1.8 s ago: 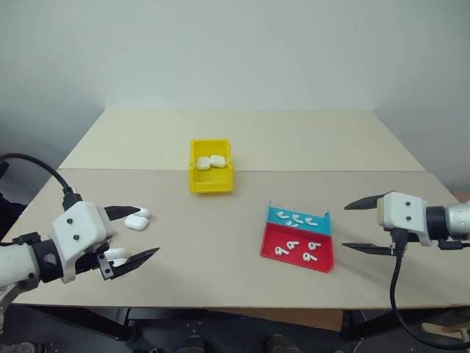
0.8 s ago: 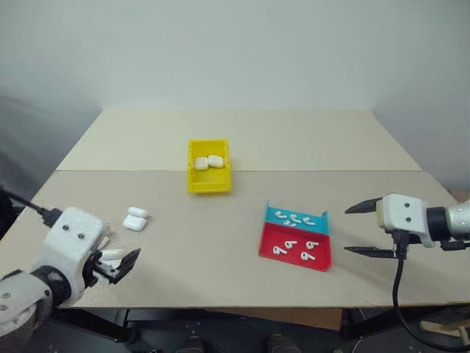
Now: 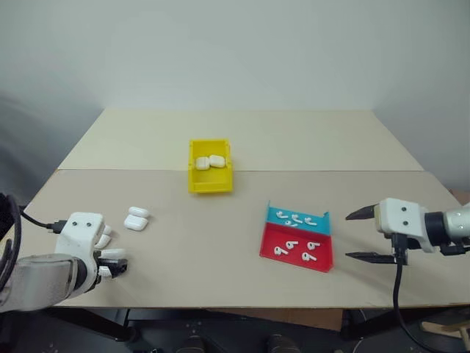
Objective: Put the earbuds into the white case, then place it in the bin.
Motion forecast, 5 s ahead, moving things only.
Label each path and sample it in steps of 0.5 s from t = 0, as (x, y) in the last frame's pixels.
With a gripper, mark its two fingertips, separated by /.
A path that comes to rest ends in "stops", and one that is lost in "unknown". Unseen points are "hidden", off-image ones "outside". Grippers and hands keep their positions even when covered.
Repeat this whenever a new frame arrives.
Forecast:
white earbud case: (115, 260) (115, 260) (115, 260) (117, 259) (127, 233) (170, 193) (210, 213) (227, 235) stops
left gripper: (92, 263)/(126, 265) (95, 263)/(132, 263) (100, 265)/(136, 267) (103, 264)/(135, 264) (113, 238)/(143, 239) (157, 195)/(186, 202) (199, 208)/(224, 225) (217, 227)/(242, 251) stops
right gripper: (345, 218)/(345, 254) (347, 220)/(347, 256) (347, 221)/(347, 257) (347, 220)/(347, 256) (347, 217)/(346, 254) (344, 204)/(340, 241) (324, 213)/(324, 250) (304, 229)/(307, 254) (303, 240)/(305, 255) (301, 246)/(304, 261) (301, 246)/(303, 259)

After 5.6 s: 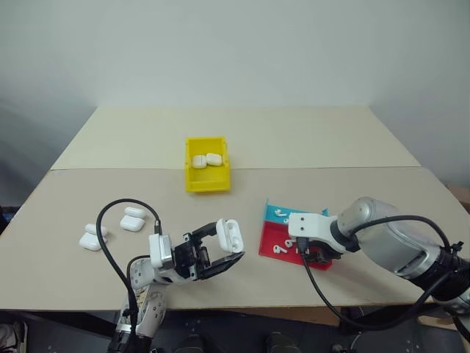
white earbud case: (230, 236) (230, 237) (231, 236) (231, 235) (241, 225) (254, 222) (256, 223) (256, 222) (256, 224) (245, 242) (238, 260)
white earbud: (303, 253) (302, 253) (302, 250) (303, 233) (306, 184) (289, 175) (272, 195) (263, 207) (261, 212) (250, 232) (243, 250)
left gripper: (220, 227)/(245, 252) (220, 228)/(245, 253) (221, 228)/(245, 253) (222, 226)/(246, 251) (232, 217)/(256, 245) (246, 212)/(267, 246) (248, 211)/(269, 248) (248, 211)/(269, 247) (248, 213)/(269, 249) (239, 228)/(256, 264) (235, 244)/(248, 279)
right gripper: (300, 246)/(303, 257) (300, 249)/(302, 255) (301, 246)/(302, 252) (303, 227)/(302, 236) (305, 176)/(301, 187) (286, 165)/(283, 179) (267, 185)/(265, 201) (259, 196)/(258, 214) (262, 196)/(260, 223) (285, 186)/(282, 212) (298, 191)/(298, 208)

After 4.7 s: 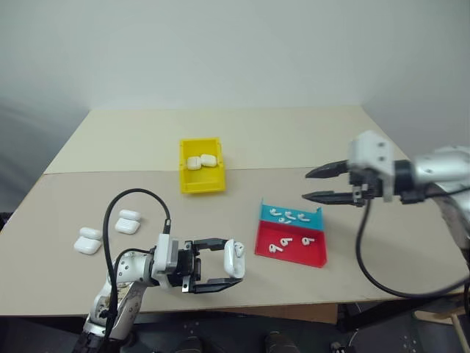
white earbud case: (234, 259) (239, 260) (241, 259) (242, 259) (241, 259) (241, 259) (245, 248) (256, 215) (259, 208) stops
white earbud: (239, 249) (244, 250) (245, 250) (246, 249) (246, 249) (245, 248) (248, 237) (260, 205) (262, 199) stops
white earbud: (303, 218) (303, 218) (303, 218) (303, 218) (303, 218) (303, 213) (308, 187) (316, 156) (286, 190) (273, 205) (270, 208)
left gripper: (231, 243)/(243, 279) (236, 244)/(249, 279) (237, 244)/(250, 279) (238, 243)/(250, 279) (238, 244)/(250, 279) (237, 243)/(251, 278) (240, 233)/(254, 267) (248, 204)/(269, 236) (251, 199)/(272, 230) stops
right gripper: (305, 176)/(302, 196) (299, 196)/(300, 211) (299, 205)/(303, 219) (299, 209)/(303, 221) (300, 212)/(303, 222) (302, 210)/(303, 217) (308, 183)/(306, 190) (316, 150)/(310, 161) (286, 183)/(281, 195) (274, 198)/(268, 211) (271, 200)/(265, 214)

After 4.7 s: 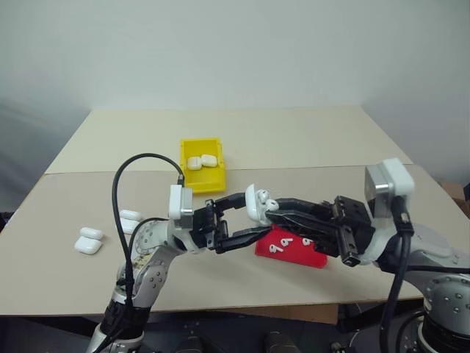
white earbud case: (258, 206) (260, 208) (261, 209) (261, 209) (261, 209) (268, 209) (268, 211) (245, 157) (229, 116) hidden (214, 173)
white earbud: (263, 196) (264, 198) (264, 199) (264, 200) (264, 200) (271, 203) hidden hidden hidden hidden hidden
white earbud: (270, 207) (271, 208) (270, 209) (268, 213) (267, 216) (274, 217) hidden hidden hidden hidden hidden
left gripper: (251, 199)/(272, 228) (252, 200)/(274, 230) (253, 201)/(275, 231) (253, 201)/(274, 230) (253, 201)/(274, 229) (259, 202)/(280, 229) (259, 202)/(277, 229) (237, 155)/(256, 167) (214, 135)/(236, 134) (206, 150)/(232, 149) (185, 164)/(210, 177)
right gripper: (271, 200)/(265, 214) (271, 200)/(266, 214) (271, 201)/(265, 215) (285, 178)/(280, 194) (298, 155)/(295, 173) (243, 185)/(243, 188) (251, 196)/(250, 199) (280, 162)/(279, 166) (294, 145)/(293, 149) (288, 170)/(288, 174) (320, 207)/(320, 210)

